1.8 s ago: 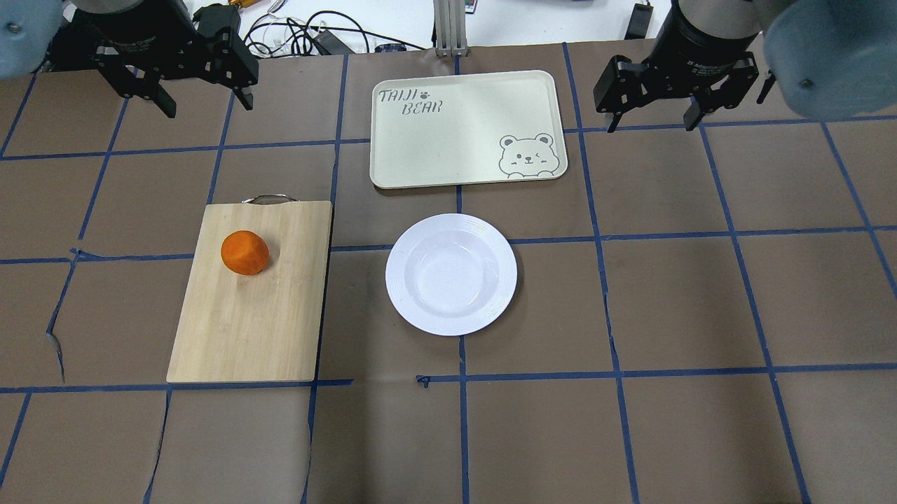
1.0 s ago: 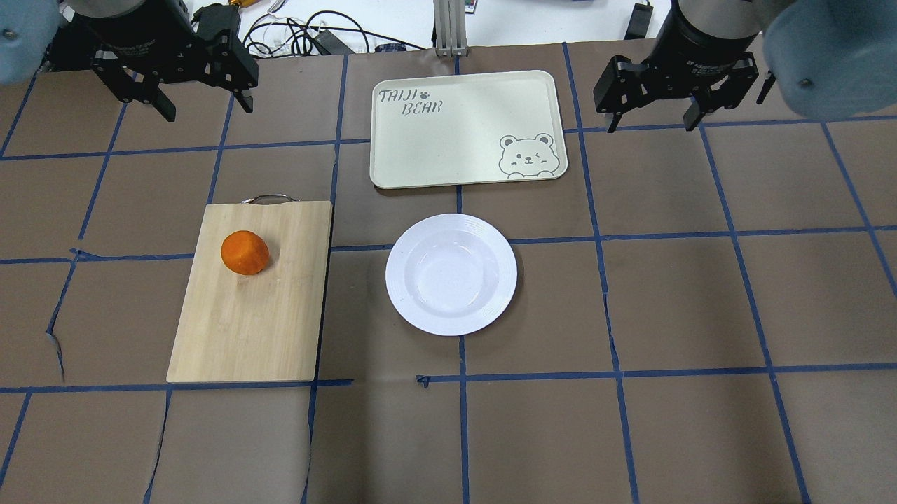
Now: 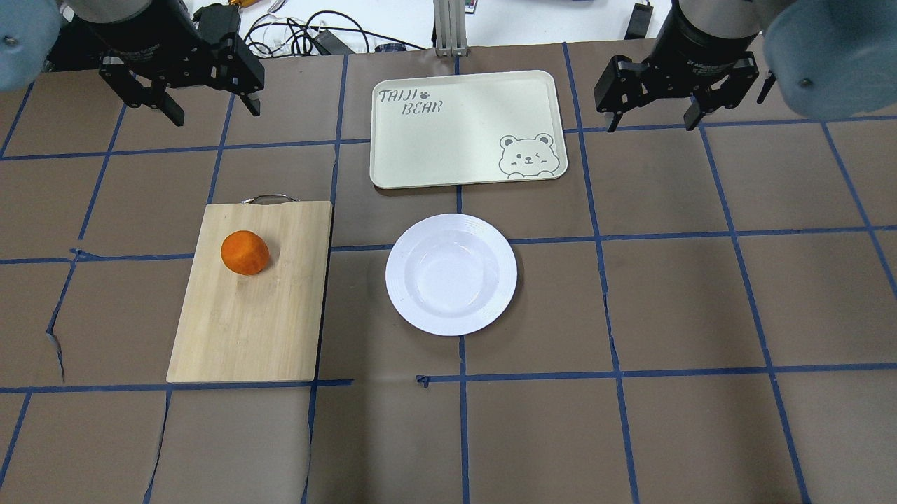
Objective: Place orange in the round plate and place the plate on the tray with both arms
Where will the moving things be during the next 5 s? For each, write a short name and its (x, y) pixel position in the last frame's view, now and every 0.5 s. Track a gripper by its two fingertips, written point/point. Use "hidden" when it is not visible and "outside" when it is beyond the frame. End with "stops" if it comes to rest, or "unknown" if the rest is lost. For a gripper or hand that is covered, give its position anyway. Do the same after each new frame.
orange: (245, 253) (245, 253) (245, 253) (245, 253) (245, 253) (245, 253) (245, 253) (250, 246) (264, 223) (318, 207) (403, 223)
robot's left gripper: (184, 121)/(254, 111) (183, 124)/(253, 114) (182, 126)/(250, 115) (182, 167)/(244, 153) (190, 206)/(245, 192) (202, 241)/(252, 223) (216, 259)/(263, 238) (230, 261)/(268, 240) (234, 250)/(267, 228) (302, 211)/(330, 184) (392, 235)/(420, 209)

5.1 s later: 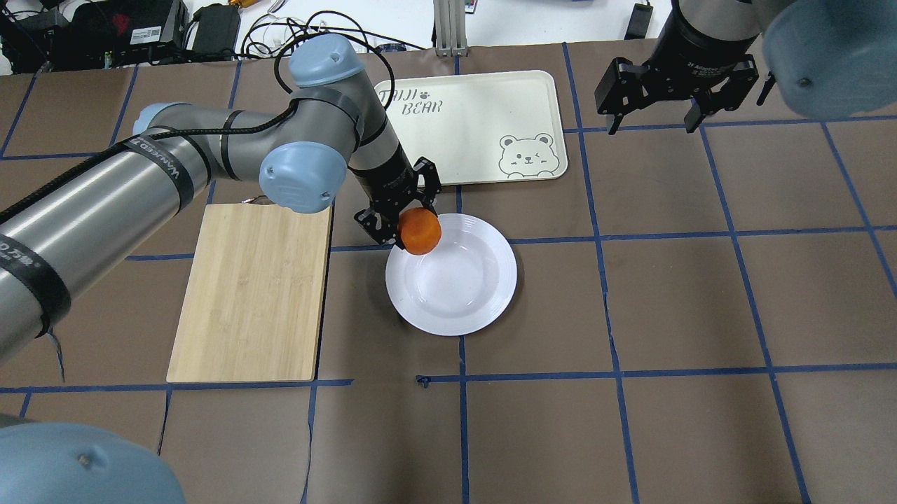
orange: (419, 231) (442, 254) (443, 263) (442, 263) (442, 263) (442, 263) (442, 263) (440, 264) (436, 265) (437, 253) (434, 221)
white round plate: (451, 274) (451, 274) (451, 274) (451, 274) (451, 274) (451, 274) (451, 274) (450, 275) (447, 277) (447, 265) (449, 234)
robot's left gripper: (402, 243)/(430, 217) (429, 258)/(456, 230) (399, 222)/(440, 191) (306, 152)/(358, 134) (230, 150)/(286, 131) (200, 133)/(260, 112) (182, 124)/(246, 105) (179, 117)/(245, 101) (175, 112)/(242, 98) (173, 112)/(240, 98) (179, 124)/(246, 110)
robot's right gripper: (613, 128)/(685, 127) (613, 128)/(685, 127) (613, 127)/(684, 127) (578, 156)/(636, 164) (521, 217)/(570, 229) (488, 246)/(534, 258) (478, 261)/(523, 270) (479, 272)/(515, 280) (479, 277)/(502, 283) (485, 275)/(492, 277) (488, 235)/(491, 237)

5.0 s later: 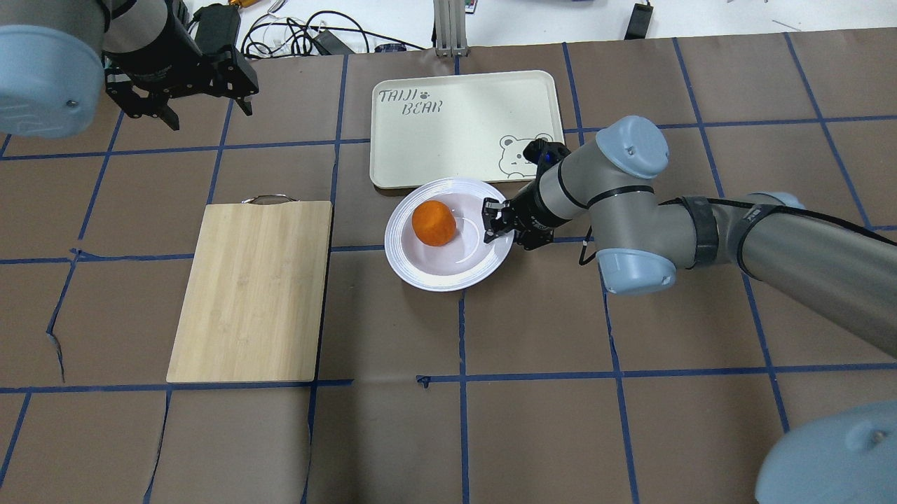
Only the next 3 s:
orange: (435, 223) (432, 149) (429, 107) (434, 112) stops
white round plate: (448, 235) (449, 161) (447, 115) (449, 119) stops
robot's left gripper: (179, 123)/(245, 110) (180, 124)/(246, 111) (178, 119)/(245, 105) (178, 122)/(246, 109) (206, 139)/(273, 130) (204, 149)/(271, 141) (204, 151)/(271, 143)
robot's right gripper: (488, 236)/(491, 238) (487, 162)/(490, 164) (482, 122)/(485, 123) (487, 122)/(492, 125) (502, 99)/(541, 112) (564, 88)/(620, 95) (610, 136)/(683, 133)

